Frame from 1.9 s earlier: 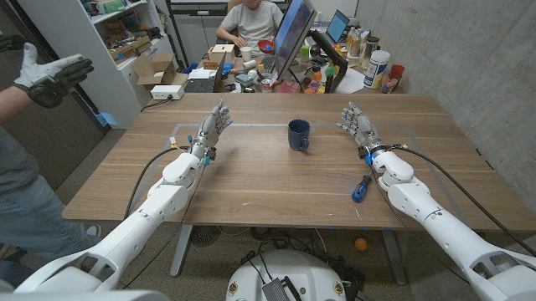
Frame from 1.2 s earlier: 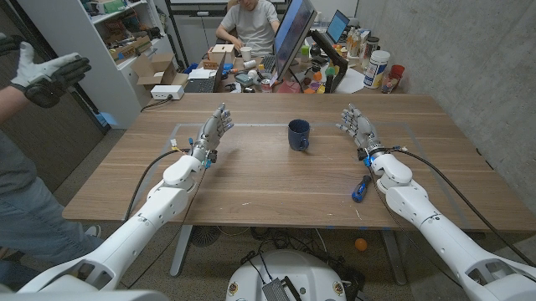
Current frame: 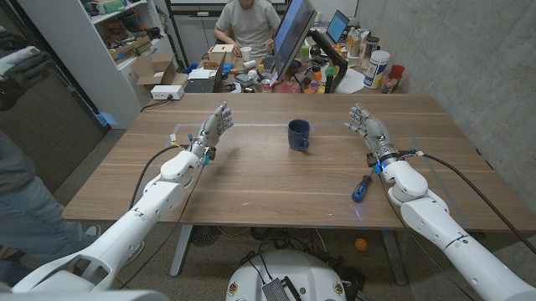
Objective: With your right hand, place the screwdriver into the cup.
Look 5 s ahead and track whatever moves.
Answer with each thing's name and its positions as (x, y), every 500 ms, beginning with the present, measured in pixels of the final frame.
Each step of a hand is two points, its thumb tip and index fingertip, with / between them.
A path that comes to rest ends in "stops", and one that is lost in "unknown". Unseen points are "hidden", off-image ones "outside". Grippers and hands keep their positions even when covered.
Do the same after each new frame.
left robot hand: (225, 103)/(230, 110) (225, 100)/(230, 107) (225, 98)/(231, 105) (229, 97)/(233, 105) (231, 95)/(234, 105) (233, 94)/(234, 105) (235, 93)/(235, 103) (239, 93)/(238, 102) (243, 93)/(241, 102) (246, 92)/(242, 101) (248, 90)/(244, 100)
right robot hand: (345, 125)/(357, 105) (345, 129)/(354, 109) (346, 134)/(351, 116) (343, 139)/(345, 121) (343, 140)/(342, 123) (352, 137)/(348, 124) (351, 155)/(346, 136) (352, 169)/(344, 147) (360, 176)/(349, 155) (367, 185)/(353, 163) (372, 193)/(356, 172)

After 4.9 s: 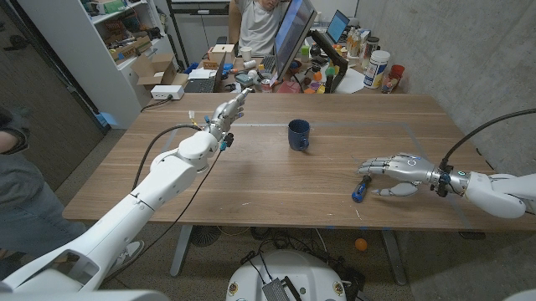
blue-handled screwdriver: (363, 186) (363, 186) (363, 187) (364, 188) (364, 189) (364, 189) (366, 185) (360, 173) (352, 159) (341, 143) (329, 129)
left robot hand: (248, 90)/(244, 100) (249, 90)/(245, 100) (250, 90)/(246, 100) (250, 90)/(247, 100) (250, 90)/(247, 100) (249, 90)/(246, 100) (248, 90)/(245, 100) (245, 91)/(243, 100) (242, 92)/(240, 101) (237, 92)/(237, 101) (232, 94)/(233, 103)
right robot hand: (373, 192)/(356, 171) (371, 195)/(355, 176) (370, 196)/(355, 180) (368, 196)/(355, 184) (366, 196)/(356, 186) (366, 195)/(355, 185) (370, 190)/(359, 180) (364, 178)/(353, 168) (355, 164)/(344, 154) (344, 150)/(334, 138) (332, 137)/(323, 123)

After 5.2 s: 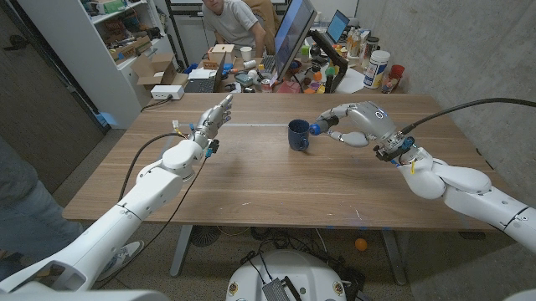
blue-handled screwdriver: (325, 125) (317, 112) (310, 104) (303, 97) (297, 95) (291, 95) (288, 97) (289, 103) (291, 108) (293, 110) (295, 111)
right robot hand: (327, 133)/(319, 118) (319, 122)/(310, 105) (309, 113)/(305, 94) (300, 105)/(300, 86) (293, 101)/(295, 82) (287, 100)/(291, 82) (284, 101)/(289, 84) (285, 106)/(291, 92) (288, 110)/(292, 99) (290, 114)/(294, 103) (293, 115)/(297, 105)

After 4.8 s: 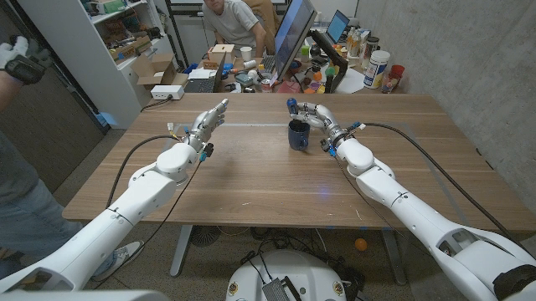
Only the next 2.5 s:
blue-handled screwdriver: (294, 112) (297, 110) (295, 115) (286, 119) stops
right robot hand: (291, 116)/(295, 105) (295, 113)/(300, 105) (293, 111)/(296, 102) (294, 107)/(292, 99) (299, 103)/(297, 92) (303, 100)/(301, 87)

